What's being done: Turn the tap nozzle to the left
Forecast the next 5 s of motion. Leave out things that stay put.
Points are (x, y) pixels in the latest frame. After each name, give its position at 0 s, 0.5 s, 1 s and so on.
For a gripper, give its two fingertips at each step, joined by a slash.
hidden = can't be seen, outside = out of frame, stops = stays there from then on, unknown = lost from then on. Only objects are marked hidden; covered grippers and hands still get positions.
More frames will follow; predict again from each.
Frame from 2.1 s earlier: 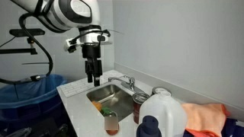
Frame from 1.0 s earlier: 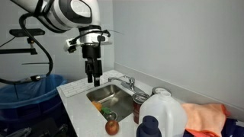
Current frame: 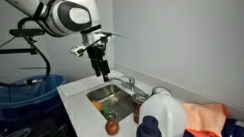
chrome tap nozzle: (119, 80) (119, 80) (119, 80) (119, 80) (119, 80) (118, 80) (118, 78) (118, 78) (118, 76) (120, 75) (123, 74)
gripper: (106, 81)/(99, 76) (112, 74)/(105, 70) (114, 74)/(106, 71) (127, 80)/(119, 76) (127, 85)/(118, 81) (125, 84)/(117, 80) (122, 83)/(114, 79) (113, 77)/(106, 72) (113, 75)/(106, 70) (115, 73)/(108, 68) (118, 71)/(111, 66)

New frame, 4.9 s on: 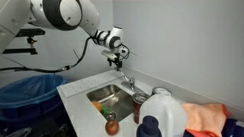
gripper: (118, 71)/(111, 67) (120, 70)/(113, 66) (120, 70)/(113, 66) (120, 69)/(112, 66) (115, 65)/(107, 62) (111, 63)/(102, 61) (102, 66)/(94, 64) stops

